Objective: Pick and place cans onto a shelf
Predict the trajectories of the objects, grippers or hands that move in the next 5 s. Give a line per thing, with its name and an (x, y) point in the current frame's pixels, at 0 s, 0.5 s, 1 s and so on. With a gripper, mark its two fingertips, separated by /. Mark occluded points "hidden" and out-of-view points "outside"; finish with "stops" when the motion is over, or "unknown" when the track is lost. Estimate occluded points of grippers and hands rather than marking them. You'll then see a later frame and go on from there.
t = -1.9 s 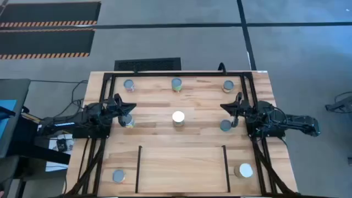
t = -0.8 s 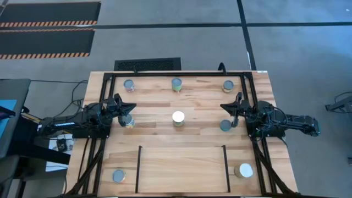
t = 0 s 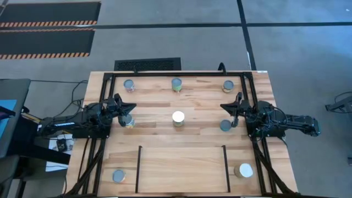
pink-labelled can: (129, 86) (129, 86) (129, 86) (129, 86) hidden hidden hidden (131, 89) (137, 103) (144, 117) (150, 137)
robot's left gripper: (137, 105)/(137, 105) (136, 104)/(136, 104) (133, 98)/(133, 98) (137, 93)/(137, 93) (133, 87)/(133, 87) (131, 85)/(133, 89) (130, 84)/(131, 88) (129, 86)/(130, 89) (128, 88)/(128, 88) (138, 102)/(138, 102) (152, 148)/(152, 148)

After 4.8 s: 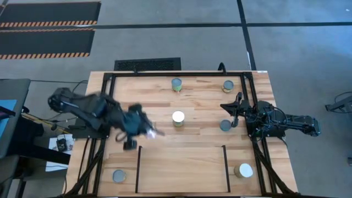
pink-labelled can: (150, 131) (151, 150) (153, 168) hidden hidden hidden (153, 178) stops
robot's left gripper: (147, 134)/(147, 134) (154, 167)/(154, 167) (150, 180)/(150, 180) (152, 183)/(152, 183) (152, 184)/(152, 186) (154, 184)/(153, 188) (171, 156)/(171, 156) (182, 149)/(182, 149) (170, 123)/(170, 123) (151, 111)/(151, 111) (145, 105)/(145, 105)
robot's right gripper: (220, 105)/(221, 104) (220, 105)/(221, 104) (220, 105)/(221, 104) (220, 105)/(221, 104) (220, 105)/(221, 105) (220, 105)/(221, 105) (224, 101)/(224, 100) (225, 97)/(225, 97) (218, 96)/(218, 96) (201, 99)/(201, 99) (188, 118)/(188, 118)

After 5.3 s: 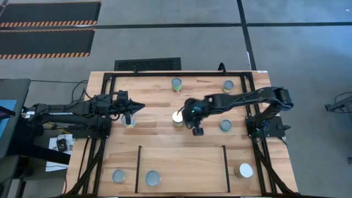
large silver-topped can: (178, 119) hidden hidden hidden (180, 143) (178, 165) (177, 171) stops
robot's right gripper: (184, 124)/(183, 121) (179, 125)/(178, 120) (180, 123)/(180, 123) (178, 121)/(178, 121) (186, 153)/(186, 153) (183, 174)/(183, 174) (181, 179)/(181, 178) (183, 182)/(181, 179) (182, 183)/(180, 180) (180, 180)/(178, 177) (181, 161)/(181, 160)

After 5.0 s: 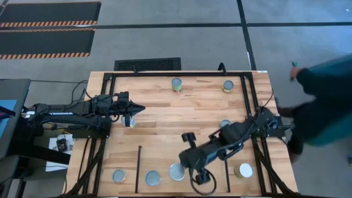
robot's right gripper: (181, 163)/(181, 162) (186, 158)/(186, 158) (181, 161)/(181, 161) (181, 163)/(181, 163) (180, 166)/(180, 166) (183, 165)/(183, 164) (183, 166)/(183, 166) (180, 170)/(180, 170) (182, 148)/(182, 148) (177, 121)/(177, 121) (187, 111)/(187, 111)

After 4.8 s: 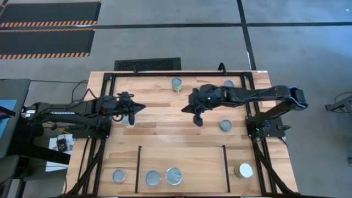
teal-labelled can: (225, 126) (225, 126) (225, 126) (225, 126) (225, 126) (224, 126) (223, 127) (221, 126) (206, 142) (194, 166) (194, 177)
robot's left gripper: (146, 106)/(146, 106) (143, 107)/(143, 107) (143, 108)/(143, 108) (149, 110)/(149, 110) (149, 111)/(149, 111) (149, 113)/(149, 113) stops
robot's right gripper: (182, 111)/(182, 111) (194, 108)/(194, 108) (202, 105)/(202, 105) (220, 115)/(220, 115) (226, 124)/(228, 119) (225, 132)/(227, 125) (224, 131)/(224, 128) (218, 129)/(218, 128) (205, 144)/(205, 144) (197, 178)/(196, 177) (198, 186)/(198, 186)

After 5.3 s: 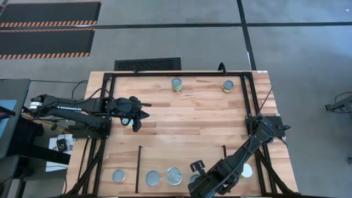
robot's left gripper: (149, 115)/(149, 115) (149, 115)/(149, 115) (149, 116)/(149, 116) (149, 118)/(149, 118) (149, 117)/(149, 117) (148, 118)/(148, 118) (149, 117)/(149, 117) (149, 117)/(149, 117) (152, 117)/(152, 117) (155, 113)/(155, 113) (155, 108)/(155, 108)
robot's right gripper: (200, 190)/(199, 188) (199, 193)/(198, 190) (197, 191)/(194, 185) (199, 182)/(198, 179) (194, 187)/(194, 186) (197, 183)/(197, 182) (197, 180)/(197, 179) (192, 176)/(192, 175) (196, 147)/(196, 147) (185, 115)/(185, 115) (184, 98)/(184, 98)

